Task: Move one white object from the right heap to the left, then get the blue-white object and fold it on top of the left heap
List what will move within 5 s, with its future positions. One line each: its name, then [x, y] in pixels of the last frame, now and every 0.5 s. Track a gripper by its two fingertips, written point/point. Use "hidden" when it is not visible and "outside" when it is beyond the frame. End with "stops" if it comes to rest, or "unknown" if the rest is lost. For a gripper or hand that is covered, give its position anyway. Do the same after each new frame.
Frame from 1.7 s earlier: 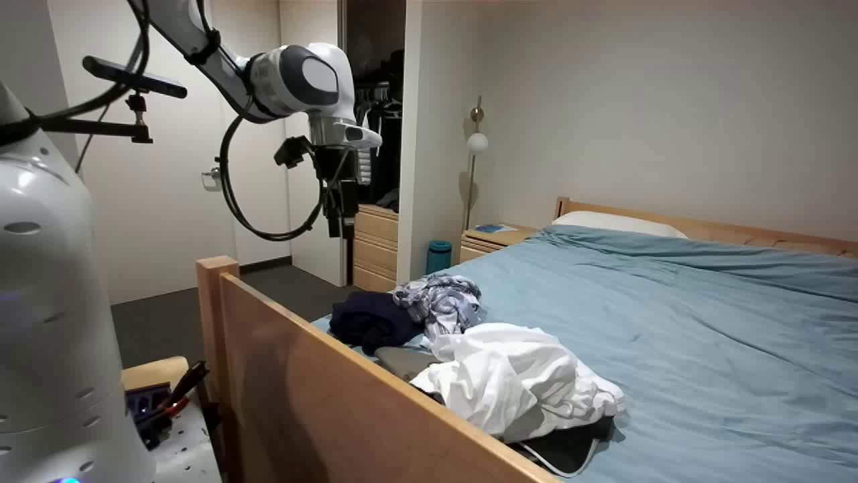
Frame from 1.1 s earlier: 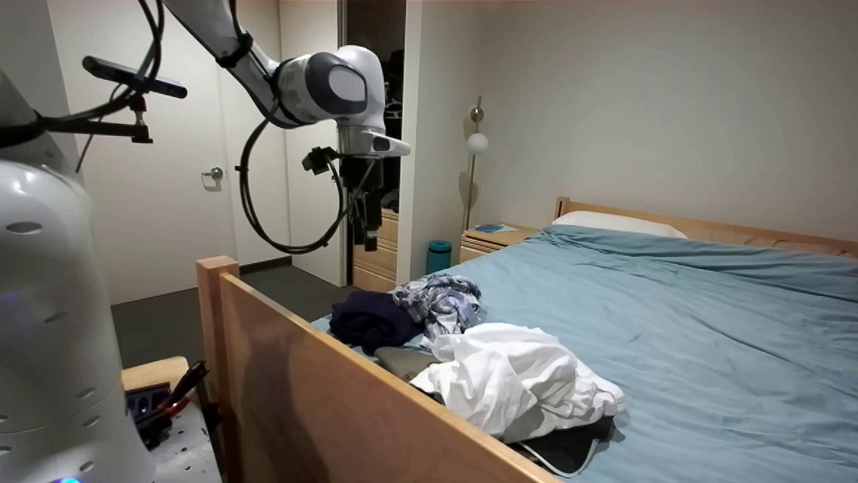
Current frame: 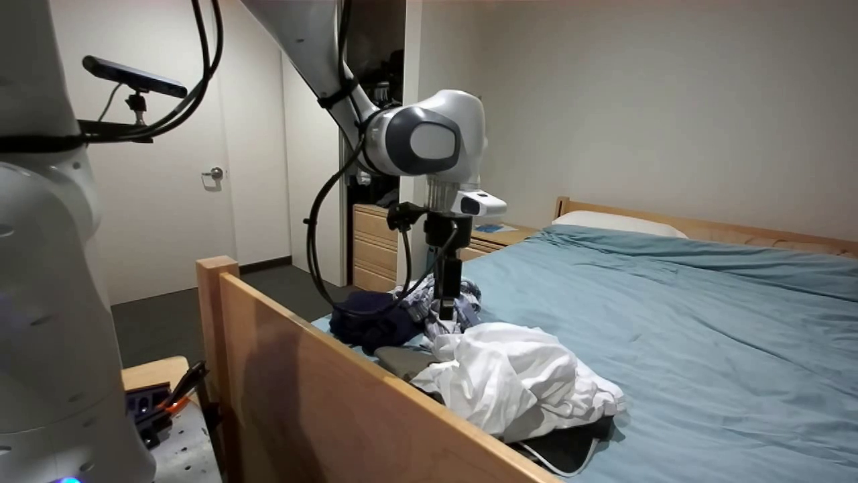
white shirt: [493, 376] [493, 376] [493, 376] [493, 376] [493, 378] [494, 377] [496, 372] [507, 356] [518, 300] [485, 246] [447, 193]
gripper: [445, 319]/[440, 300] [449, 313]/[449, 292] [481, 330]/[493, 305] [483, 356]/[507, 337] [487, 378]/[519, 367] [494, 380]/[515, 372] [500, 379]/[507, 376] [506, 352]/[509, 349] [516, 273]/[517, 269] [489, 188]/[488, 187] [441, 106]/[438, 106]

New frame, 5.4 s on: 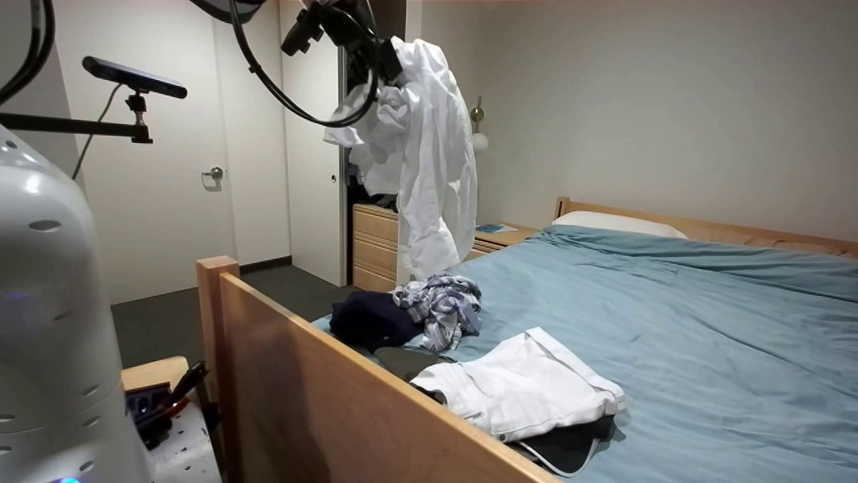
white shirt: [416, 150] [417, 161] [397, 166] [345, 175] [330, 202] [365, 250] [371, 274] [377, 298] [380, 311] stops
gripper: [399, 99]/[395, 101] [398, 106]/[394, 108] [372, 116]/[368, 116] [315, 108]/[310, 106] [327, 159]/[323, 157] [357, 220]/[354, 218] [350, 251]/[346, 249] [382, 287]/[379, 285] [394, 315]/[390, 313] [409, 309]/[398, 303] [415, 249]/[394, 242]

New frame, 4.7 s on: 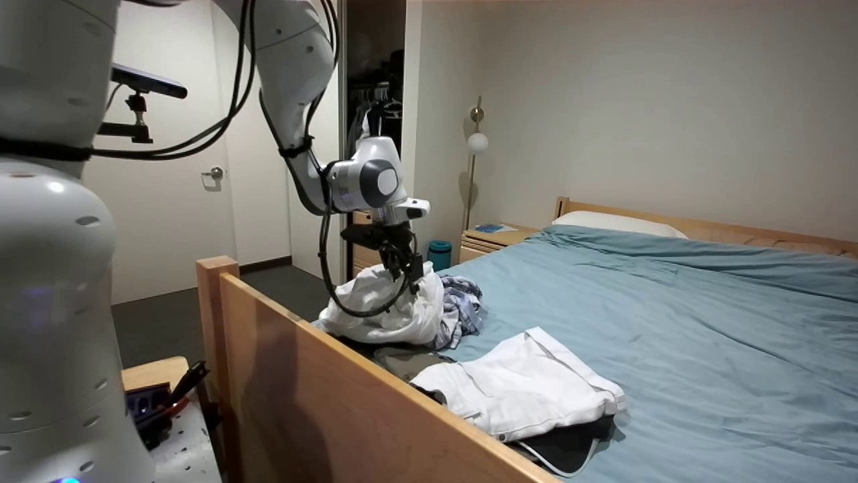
gripper: [415, 293]/[400, 286] [408, 227]/[387, 222] [396, 172]/[373, 170] [428, 160]/[407, 158] [426, 165]/[407, 162] [425, 208]/[409, 202] [429, 252]/[412, 246] [433, 261]/[417, 254] [449, 283]/[432, 276] [454, 298]/[436, 288] [449, 302]/[435, 293]

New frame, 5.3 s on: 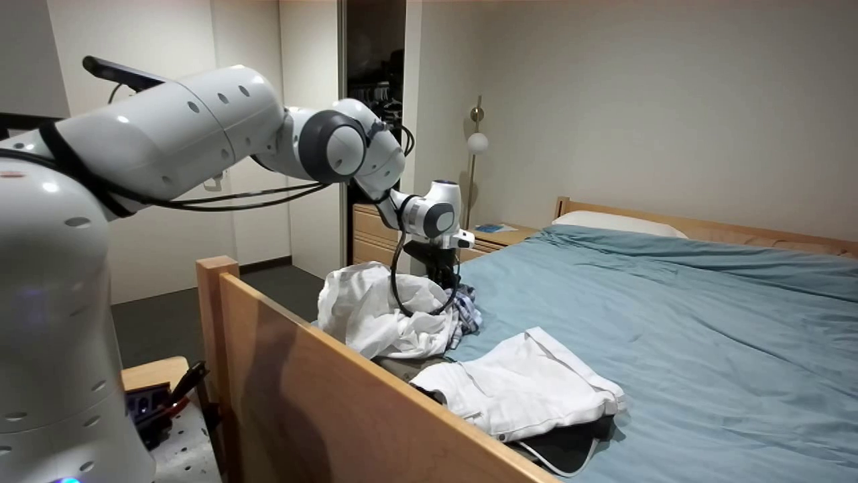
blue-white plaid garment: [444, 311] [446, 308] [453, 292] [460, 266] [458, 231] [409, 216] [378, 257] [375, 276] [382, 287] [389, 297] [389, 299]
gripper: [446, 300]/[438, 295] [446, 290]/[445, 289] [459, 254]/[458, 253] [465, 217]/[464, 216] [460, 161]/[459, 160] [399, 138]/[398, 138] [350, 201]/[350, 201] [384, 271]/[383, 270] [383, 316]/[382, 314] [398, 309]/[393, 298] [403, 286]/[394, 267]

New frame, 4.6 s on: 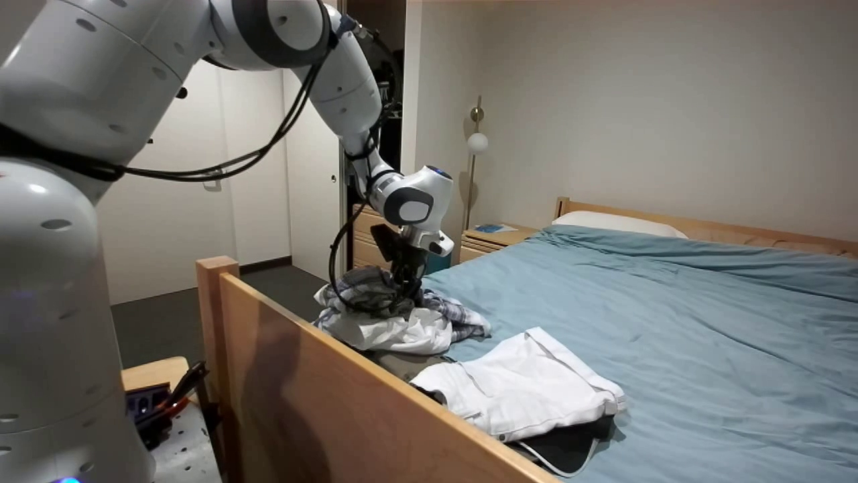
blue-white plaid garment: [390, 299] [389, 299] [387, 298] [386, 298] [386, 298] [386, 298] [386, 296] [384, 294] [381, 293] [371, 289] [359, 290]
gripper: [400, 305]/[394, 292] [406, 281]/[398, 262] [444, 280]/[441, 258] [467, 308]/[467, 286] [463, 329]/[464, 307] [459, 329]/[459, 315] [466, 305]/[466, 303] [442, 268]/[442, 267] [412, 253]/[412, 253] [367, 260]/[366, 260] [307, 247]/[307, 246]

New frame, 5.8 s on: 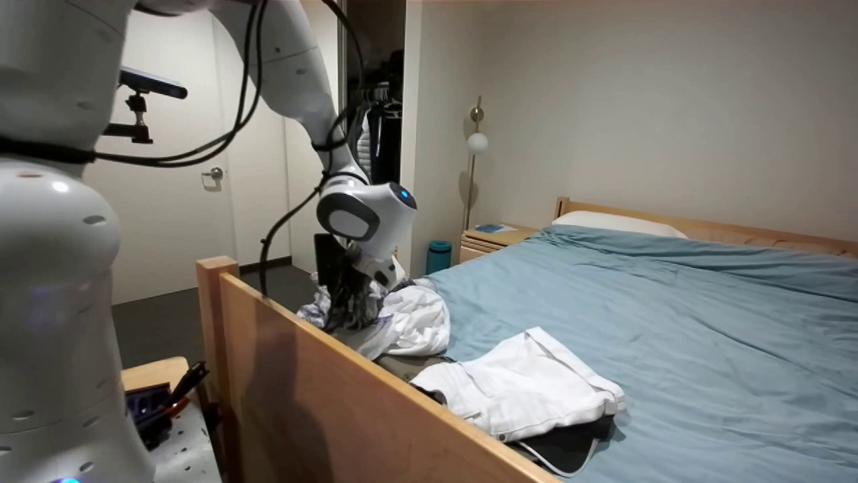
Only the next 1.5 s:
blue-white plaid garment: [347, 305] [353, 318] [365, 314] [370, 309]
gripper: [330, 316]/[330, 316] [358, 352]/[360, 348] [393, 339]/[394, 324] [407, 314]/[403, 291]

